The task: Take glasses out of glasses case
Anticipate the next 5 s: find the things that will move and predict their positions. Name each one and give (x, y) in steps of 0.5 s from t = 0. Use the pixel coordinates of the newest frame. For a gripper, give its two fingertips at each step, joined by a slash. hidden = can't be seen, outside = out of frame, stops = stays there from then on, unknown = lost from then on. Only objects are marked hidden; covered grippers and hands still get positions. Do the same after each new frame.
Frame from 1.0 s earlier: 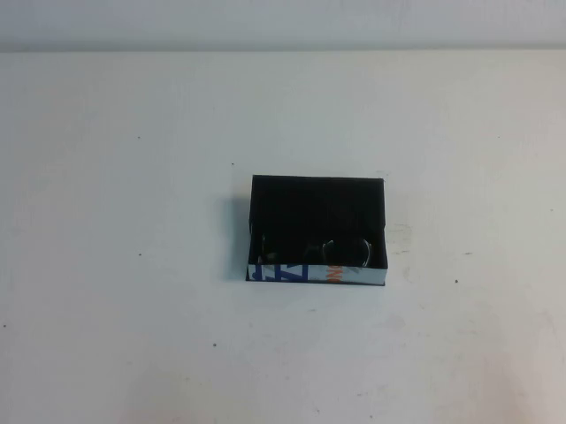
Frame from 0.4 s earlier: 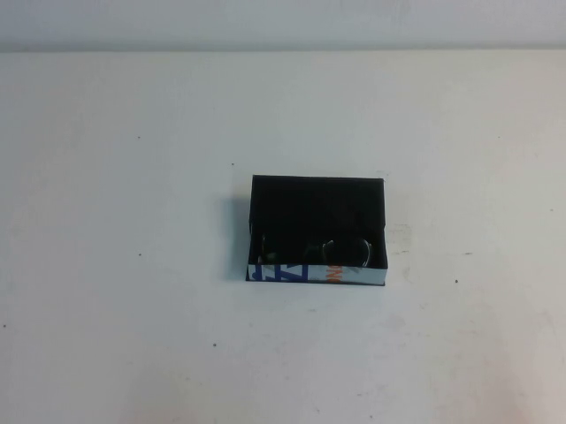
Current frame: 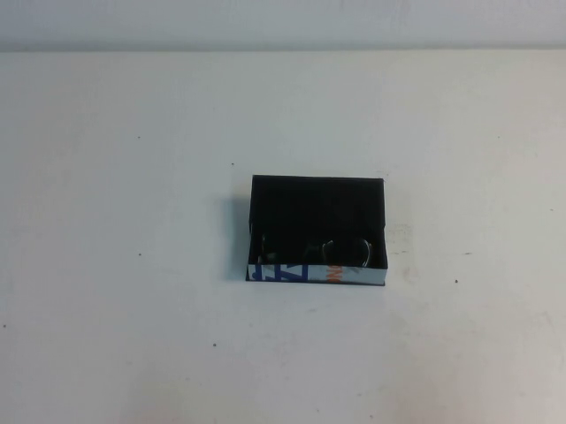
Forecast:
black-framed glasses: (315, 254) (315, 254) (315, 254) (317, 262) (317, 264) (317, 264) (317, 264) (322, 240) (384, 265) (446, 291) (482, 305)
robot's right gripper: outside outside (501, 268)/(501, 268) (369, 258)/(370, 224) (321, 249)/(322, 227) (316, 259)/(318, 238) (317, 272)/(319, 252) (318, 242)/(320, 237) (402, 193)/(409, 192) (481, 299)/(488, 302) (474, 292)/(506, 298)

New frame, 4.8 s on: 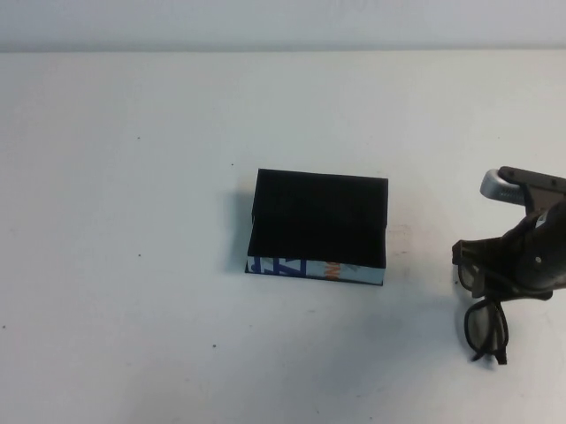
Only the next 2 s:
robot's right gripper: (479, 300)/(497, 304) (516, 264)/(538, 265) outside outside outside

